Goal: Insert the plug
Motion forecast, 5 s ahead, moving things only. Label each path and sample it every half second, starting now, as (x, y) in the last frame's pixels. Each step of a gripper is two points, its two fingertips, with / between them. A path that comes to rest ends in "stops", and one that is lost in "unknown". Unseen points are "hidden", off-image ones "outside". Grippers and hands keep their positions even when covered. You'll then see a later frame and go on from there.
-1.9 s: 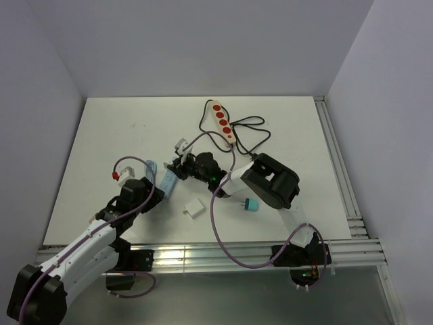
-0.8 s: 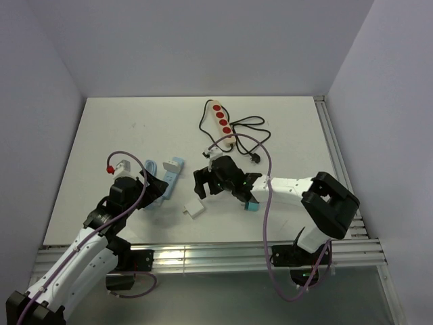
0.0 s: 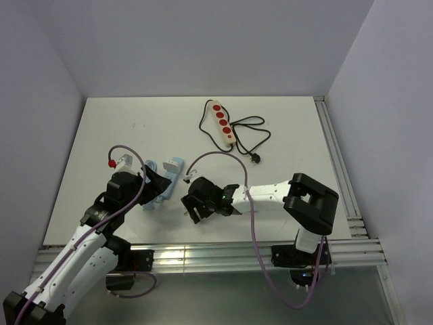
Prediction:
white square plug adapter: (194, 209) (202, 204) (201, 200) (200, 198) (199, 198) (197, 196) (195, 194) (187, 180) (183, 168) (184, 163) (188, 162)
robot's left gripper: (156, 190)/(169, 181) (166, 190)/(176, 184) (183, 192)/(191, 190) (189, 194)/(196, 193) (191, 197)/(199, 196) (193, 197)/(200, 195) (195, 196)/(198, 196) (183, 181)/(188, 182) (177, 160)/(184, 163) (181, 161)/(187, 167) (183, 165)/(189, 171)
robot's right gripper: (192, 216)/(205, 206) (201, 210)/(211, 201) (198, 205)/(208, 195) (198, 207)/(207, 196) (198, 207)/(207, 196) (197, 204)/(207, 194) (198, 205)/(209, 194) (206, 171)/(222, 173) (191, 148)/(204, 155) (181, 152)/(195, 162) (181, 158)/(194, 167)

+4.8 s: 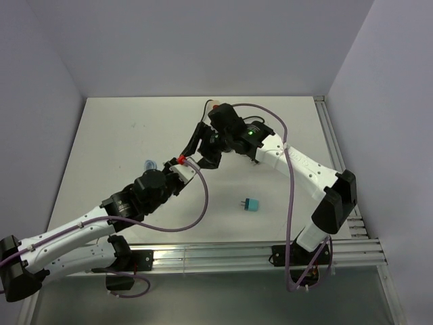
white square plug adapter: (188, 161) (187, 163) (184, 167) (182, 174) (188, 179) (196, 183) (204, 187) (206, 190) (205, 193) (203, 196) (201, 191)
robot's left gripper: (183, 164)/(189, 170) (181, 164)/(187, 170) (176, 166)/(182, 172) (166, 156)/(185, 167) (157, 156)/(178, 157) (179, 170)/(192, 176) (197, 183)/(200, 194) (203, 187)/(204, 192) (202, 189)/(203, 194) (200, 194)/(201, 199) (197, 192)/(198, 197)
robot's right gripper: (181, 156)/(194, 166) (183, 160)/(190, 166) (178, 162)/(185, 169) (180, 168)/(186, 173) (190, 169)/(195, 170) (205, 183)/(207, 177) (210, 188)/(210, 181) (209, 190)/(208, 183) (205, 189)/(206, 179) (199, 193)/(199, 187) (196, 191)/(196, 185)

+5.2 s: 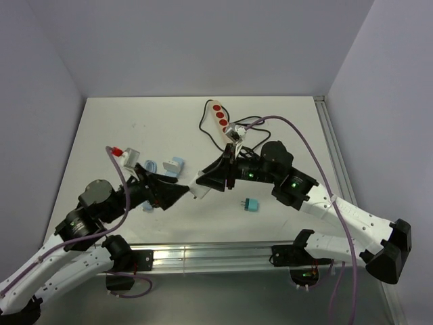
white square plug adapter: (200, 186) (180, 182) (166, 178) (165, 177) (165, 175) (164, 175) hidden hidden hidden hidden hidden
robot's left gripper: (177, 178)/(188, 185) (132, 192)/(151, 178) (122, 192)/(135, 178) (128, 194)/(142, 180) stops
robot's right gripper: (197, 179)/(199, 173) (174, 177)/(179, 171) (159, 176)/(163, 169) (160, 178)/(163, 171) (158, 172)/(161, 165) stops

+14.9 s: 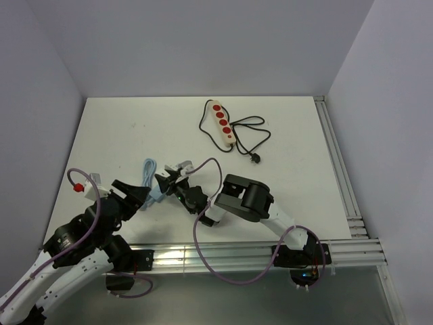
white square plug adapter: (164, 177) (165, 179) (165, 184) (166, 187) hidden hidden hidden hidden hidden hidden hidden
robot's left gripper: (137, 199)/(148, 188) (138, 199)/(149, 187) (136, 199)/(147, 187) (136, 199)/(147, 187) (133, 198)/(144, 186) (128, 197)/(138, 184) stops
robot's right gripper: (158, 181)/(166, 177) (160, 182)/(168, 178) (160, 189)/(171, 183) (166, 198)/(179, 189) (162, 191)/(174, 182) (155, 181)/(166, 173) (155, 182)/(165, 174) (159, 182)/(170, 174) (163, 181)/(169, 177) stops

